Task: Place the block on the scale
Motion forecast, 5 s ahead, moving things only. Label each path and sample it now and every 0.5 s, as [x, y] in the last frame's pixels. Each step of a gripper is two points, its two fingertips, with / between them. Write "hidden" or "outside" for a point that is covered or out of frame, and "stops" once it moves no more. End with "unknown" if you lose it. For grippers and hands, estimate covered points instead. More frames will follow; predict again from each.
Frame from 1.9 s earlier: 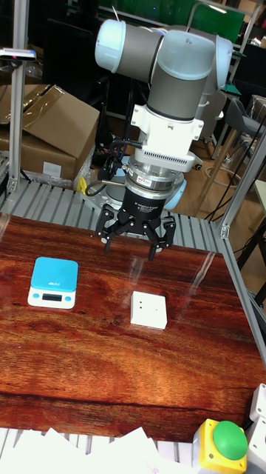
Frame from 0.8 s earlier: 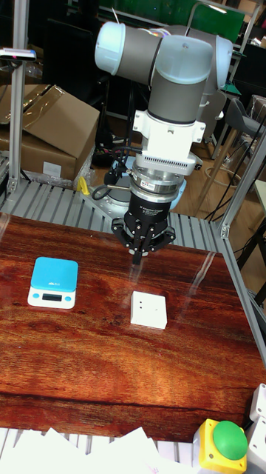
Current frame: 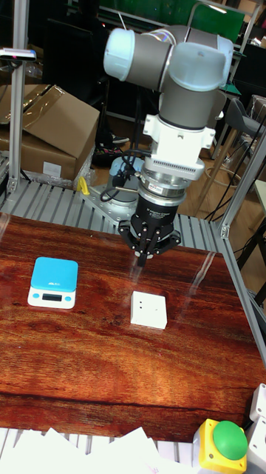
black two-finger gripper: [139, 265]/[143, 266] [142, 262]/[146, 263] [143, 260]/[146, 261] [143, 259]/[146, 259] [144, 257]/[148, 257] [149, 262]/[152, 262] [154, 268]/[157, 269] [158, 274]/[161, 274] [151, 277]/[155, 278] [145, 281]/[149, 282] [141, 283]/[145, 284]

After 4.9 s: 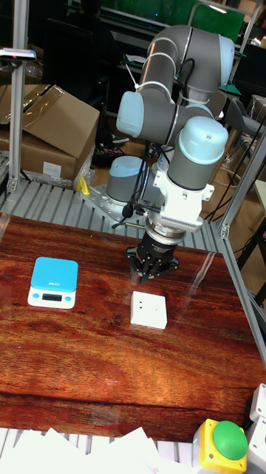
black two-finger gripper: [142, 283]/[145, 284] [140, 281]/[143, 282] [138, 280]/[145, 281] [136, 281]/[152, 282] [133, 281]/[158, 282] [134, 286]/[163, 289] [135, 292]/[168, 295] [135, 296]/[172, 301] [136, 297]/[172, 304] [133, 299]/[170, 305] [132, 298]/[169, 304]

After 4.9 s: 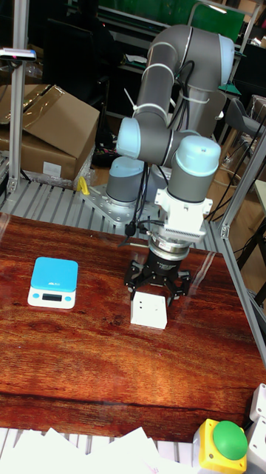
black two-finger gripper: [132, 299]/[169, 306] [134, 291]/[171, 297] [135, 291]/[172, 295] [136, 299]/[171, 304] [133, 301]/[169, 306] [131, 303]/[167, 308] [131, 304]/[166, 308] [132, 304]/[168, 308] [133, 304]/[169, 308] [132, 305]/[167, 310] [129, 304]/[165, 309]

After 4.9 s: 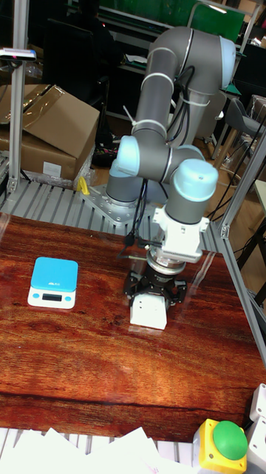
white square block: [148, 312] [138, 303] [128, 294] [114, 284] [83, 273] [71, 271] [56, 269] stops
black two-finger gripper: [131, 306]/[167, 311] [121, 297]/[157, 302] [111, 288]/[148, 294] [97, 278]/[134, 284] [64, 268]/[104, 273] [52, 267]/[92, 271] [37, 267]/[77, 269] [38, 267]/[77, 271] stops

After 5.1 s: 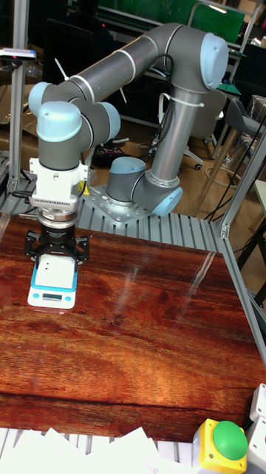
black two-finger gripper: [37, 268]/[76, 272] [38, 269]/[77, 271] [39, 270]/[78, 271] [38, 270]/[77, 271] [38, 271]/[77, 270] [37, 271]/[76, 269] [36, 270]/[75, 269] [36, 270]/[75, 268] [43, 266]/[80, 264] [56, 259]/[88, 258] [69, 252]/[96, 253]

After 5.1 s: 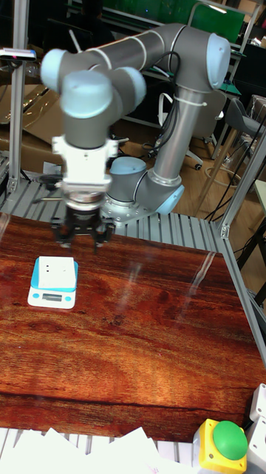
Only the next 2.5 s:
black two-finger gripper: [69, 252]/[96, 253] [86, 252]/[104, 253] [104, 252]/[112, 253] [121, 250]/[125, 251] [131, 247]/[135, 248] [132, 245]/[136, 246]

